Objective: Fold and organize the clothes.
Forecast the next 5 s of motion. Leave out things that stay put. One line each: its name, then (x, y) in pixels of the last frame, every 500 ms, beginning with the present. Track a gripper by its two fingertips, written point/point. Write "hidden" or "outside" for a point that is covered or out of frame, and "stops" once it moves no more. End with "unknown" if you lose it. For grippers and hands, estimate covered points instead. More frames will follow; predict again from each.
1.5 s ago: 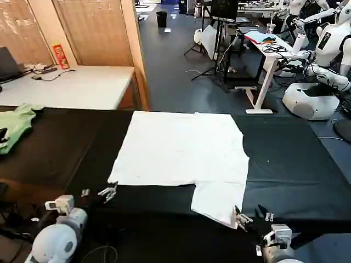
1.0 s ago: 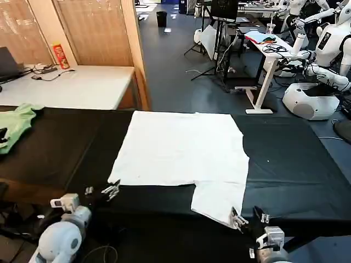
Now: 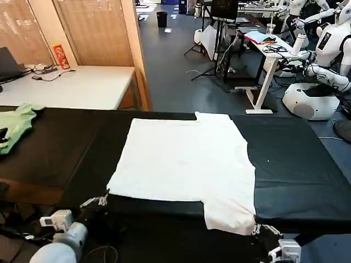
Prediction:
white printed T-shirt: (189, 164) (187, 156) (185, 147) (185, 147) (185, 147) (185, 150) (183, 160) (182, 169) stops
robot's left gripper: (111, 189)/(111, 189) (111, 163)/(111, 163) (115, 152)/(115, 152) (110, 150)/(127, 149) (112, 161)/(129, 161) (119, 167)/(119, 167) (112, 176)/(112, 176) (94, 192)/(114, 193) (89, 185)/(109, 184) (106, 139)/(123, 137) (121, 132)/(136, 131)
robot's right gripper: (252, 203)/(252, 203) (248, 164)/(248, 164) (246, 148)/(246, 148) (237, 157)/(255, 155) (240, 173)/(256, 171) (247, 173)/(248, 173) (253, 188)/(254, 188) (245, 208)/(265, 205) (254, 163)/(276, 161) (244, 126)/(261, 125) (224, 125)/(238, 122)

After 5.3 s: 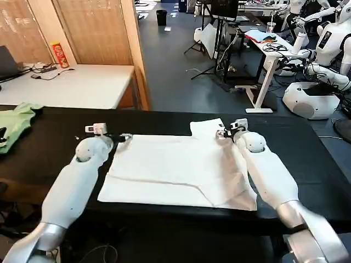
white printed T-shirt: (182, 169) (182, 169) (182, 170) (182, 171) (183, 172) (182, 179) stops
robot's left gripper: (120, 134)/(135, 132) (125, 135)/(130, 135) (128, 134)/(130, 134) (124, 132)/(126, 132) (117, 142)/(119, 142) (109, 159)/(112, 160) (100, 172)/(118, 174) (95, 163)/(114, 164) (108, 157)/(124, 155) (117, 156)/(132, 153) (125, 154)/(128, 154)
robot's right gripper: (218, 130)/(232, 127) (218, 132)/(221, 132) (223, 132)/(223, 132) (231, 125)/(232, 125) (242, 137)/(242, 137) (240, 166)/(241, 165) (230, 178)/(247, 171) (241, 166)/(259, 162) (240, 161)/(258, 160) (239, 163)/(256, 162) (242, 161)/(248, 161)

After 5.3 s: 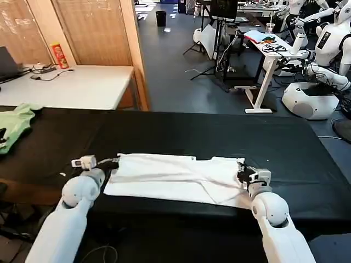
white printed T-shirt: (180, 179) (171, 178) (169, 179) (169, 179) (170, 178) (170, 178) (153, 177) (150, 177) (157, 177) (161, 177) (161, 177)
robot's left gripper: (123, 155)/(124, 154) (98, 154)/(115, 153) (94, 151)/(111, 149) (97, 173)/(113, 170) (102, 177)/(114, 176) (112, 175)/(112, 175) (100, 170)/(100, 170) (82, 160)/(82, 160) (144, 165)/(144, 165) (177, 165)/(177, 165) (176, 167)/(192, 167)
robot's right gripper: (240, 160)/(242, 160) (224, 159)/(241, 157) (230, 157)/(248, 154) (228, 158)/(247, 155) (227, 158)/(246, 155) (226, 157)/(245, 154) (226, 158)/(245, 154) (227, 160)/(246, 157) (233, 165)/(252, 163) (231, 166)/(250, 164) (227, 165)/(247, 163)

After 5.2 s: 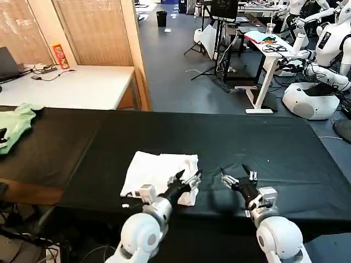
white printed T-shirt: (162, 178) (162, 178) (162, 178) (162, 178) (162, 178) (162, 178) (162, 178) (157, 177) (112, 166) (81, 158) (126, 168)
robot's left gripper: (184, 171)/(200, 169) (154, 155)/(172, 156) (139, 160)/(157, 161) (133, 162)/(151, 162) (132, 163)/(150, 163) (127, 165)/(143, 162) (131, 166)/(134, 165) (132, 166)/(132, 166) (96, 155)/(96, 155) (68, 132)/(68, 132) (142, 151)/(143, 151)
robot's right gripper: (224, 165)/(243, 162) (196, 166)/(213, 158) (192, 168)/(208, 160) (190, 163)/(207, 155) (191, 168)/(208, 160) (210, 163)/(229, 158) (210, 163)/(229, 158) (211, 163)/(230, 158) (213, 164)/(233, 159) (212, 166)/(232, 161) (206, 173)/(225, 168)

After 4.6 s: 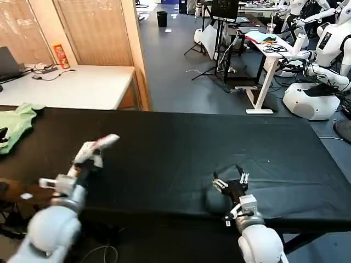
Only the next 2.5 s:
white printed T-shirt: (88, 159) (130, 170) (145, 175) (151, 173) (163, 173) (170, 173)
robot's left gripper: (81, 138)/(81, 138) (144, 152)/(163, 154) (149, 153)/(169, 157) (141, 157)/(160, 160) (134, 159)/(154, 162) (123, 169)/(143, 170)
robot's right gripper: (214, 166)/(233, 162) (202, 175)/(221, 171) (184, 178)/(201, 174) (175, 178)/(177, 178) (190, 172)/(206, 168) (214, 169)/(233, 163)

